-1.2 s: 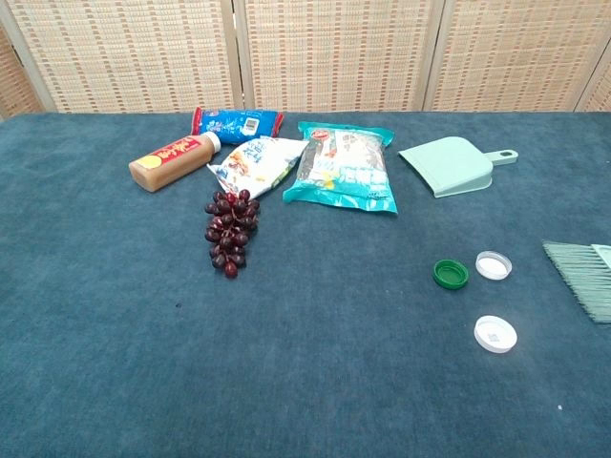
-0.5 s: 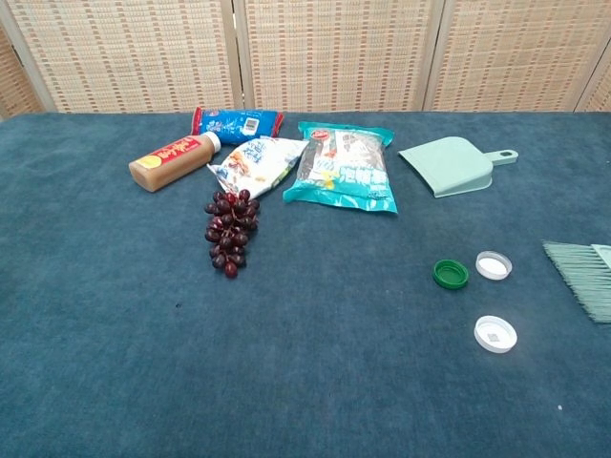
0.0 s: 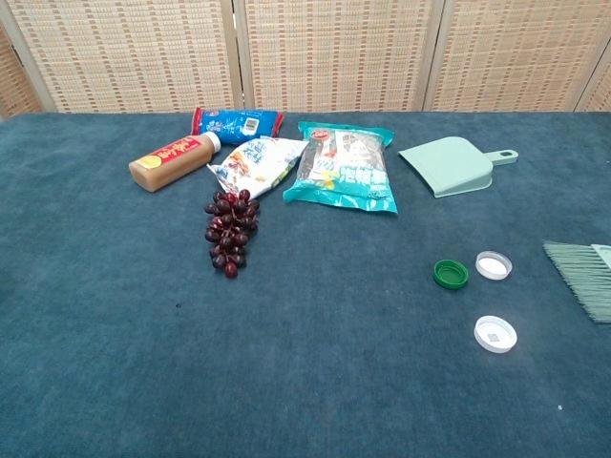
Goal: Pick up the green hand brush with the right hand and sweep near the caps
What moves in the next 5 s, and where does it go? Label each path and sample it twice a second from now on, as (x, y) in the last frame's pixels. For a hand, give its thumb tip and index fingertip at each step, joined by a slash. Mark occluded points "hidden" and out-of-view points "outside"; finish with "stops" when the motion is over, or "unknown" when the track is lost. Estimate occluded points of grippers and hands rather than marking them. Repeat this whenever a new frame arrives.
green hand brush: (609, 281) (609, 281) (609, 281) (609, 277) (599, 258) (542, 251) (480, 286) (473, 308) (504, 285) (534, 259) (569, 232)
green bottle cap: (451, 274) (451, 274) (451, 274) (451, 274) (451, 274) (451, 274) hidden hidden (453, 268) (455, 254) (455, 246)
right robot hand: outside outside outside outside outside outside (478, 120)/(516, 169) (440, 157)/(476, 211) (466, 148)/(505, 196) (495, 133)/(533, 179) (540, 114)/(574, 160)

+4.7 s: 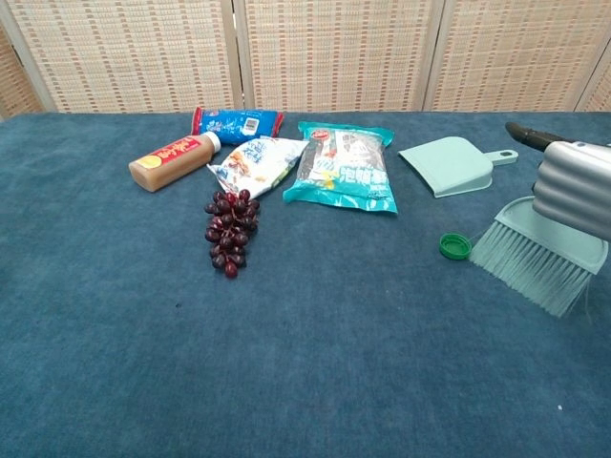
green hand brush: (545, 247) (585, 221) (598, 197) (540, 196) (461, 217) (445, 231) (492, 224) (550, 213) (589, 199) (582, 182) (546, 242)
green bottle cap: (455, 246) (455, 246) (455, 246) (455, 246) hidden hidden hidden hidden (557, 200) hidden (557, 200)
translucent bottle cap: hidden hidden (571, 221) (571, 221) hidden hidden (571, 221) hidden hidden (586, 219) (586, 219)
right robot hand: (508, 126)/(544, 172) (561, 106)/(594, 153) outside (537, 47)/(554, 108) (468, 79)/(487, 136) (436, 109)/(459, 159) (478, 111)/(502, 158) (541, 104)/(566, 151) outside (605, 127)/(609, 167) (585, 158)/(590, 200)

